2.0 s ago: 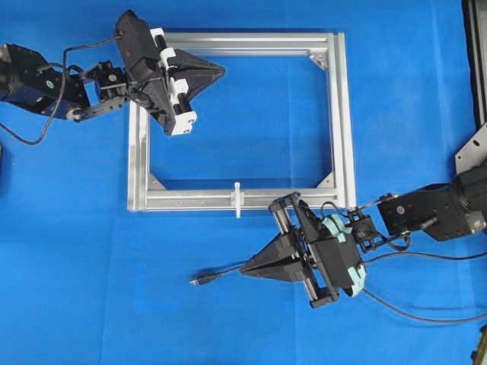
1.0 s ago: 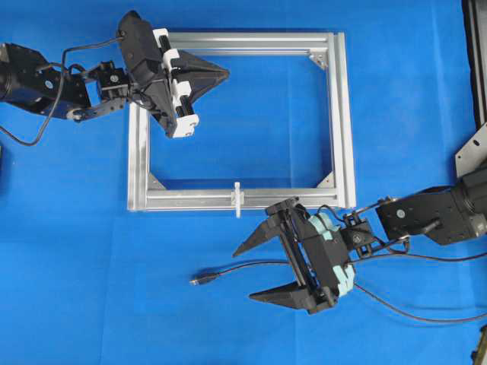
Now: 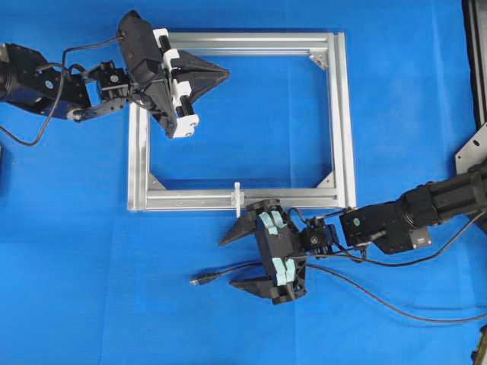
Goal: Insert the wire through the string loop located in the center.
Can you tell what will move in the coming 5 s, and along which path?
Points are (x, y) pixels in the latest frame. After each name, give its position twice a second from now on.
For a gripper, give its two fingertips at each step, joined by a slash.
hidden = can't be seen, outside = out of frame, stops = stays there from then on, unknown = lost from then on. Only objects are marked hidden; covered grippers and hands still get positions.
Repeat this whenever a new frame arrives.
black wire with USB plug: (338, 276) (337, 271) (337, 269) (338, 265) (339, 264) (339, 264) (339, 264) (344, 262) (356, 257) (368, 252) (375, 242)
robot's right gripper: (229, 288)/(221, 243) (224, 265)/(224, 262) (224, 264)/(224, 263) (227, 263)/(227, 261) (229, 262)/(229, 261) (229, 262)/(229, 261) (230, 262)/(229, 261) (230, 262)/(229, 261) (234, 262)/(233, 260) (287, 253)/(286, 252) (290, 237)/(290, 235)

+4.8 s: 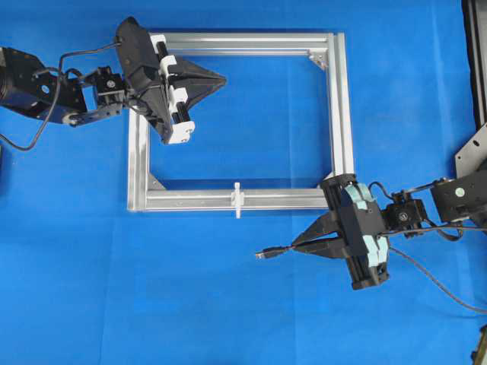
black wire with USB plug: (375, 249) (374, 233) (373, 218) (372, 212) (372, 212) (372, 212) (372, 212) (366, 212) (352, 220) (348, 223) (348, 223)
robot's left gripper: (221, 84)/(222, 87) (220, 85)/(222, 88) (221, 86)/(222, 89) (220, 85)/(221, 89) (220, 86)/(221, 89) (221, 85)/(222, 89) (220, 86)/(221, 89) (219, 87)/(220, 90) (218, 87)/(219, 90) (217, 87)/(218, 90) (215, 123)/(215, 126)
robot's right gripper: (296, 251)/(295, 249) (284, 204)/(284, 203) (284, 199)/(284, 198) (284, 200)/(284, 198) (284, 200)/(284, 198) (284, 200)/(284, 198) (284, 200)/(284, 198) (274, 200)/(274, 199) (246, 204)/(246, 203) (238, 206)/(238, 204) (238, 206)/(238, 204)

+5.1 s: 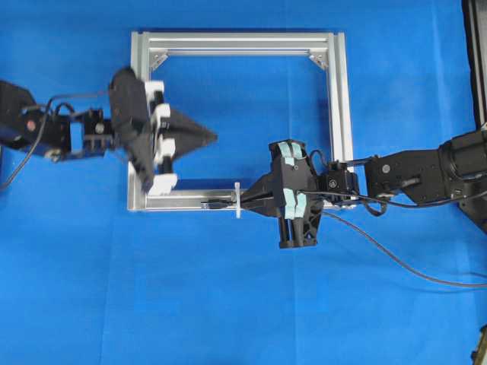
robot's left gripper: (210, 143)/(211, 147) (202, 199)/(202, 203) (204, 186)/(201, 221) (206, 178)/(201, 231) (212, 185)/(207, 235) (213, 185)/(209, 235) (213, 185)/(208, 235) (213, 185)/(209, 235) (214, 185)/(209, 235) (214, 201)/(213, 215) (214, 201)/(213, 209)

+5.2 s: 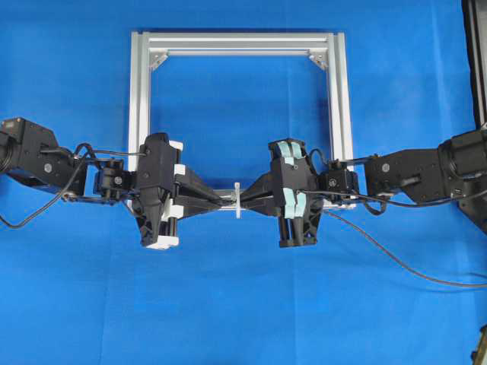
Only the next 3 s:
black wire with USB plug: (348, 223) (348, 223) (335, 226) (310, 233) (283, 243) (282, 242) (291, 243)
robot's left gripper: (214, 201)/(213, 209) (214, 201)/(213, 209) (205, 200)/(205, 208) (142, 190)/(141, 197) (94, 192)/(93, 200) (89, 189)/(87, 202) (93, 170)/(84, 218)
robot's right gripper: (238, 204)/(238, 203) (237, 220)/(236, 187) (238, 230)/(237, 179) stops

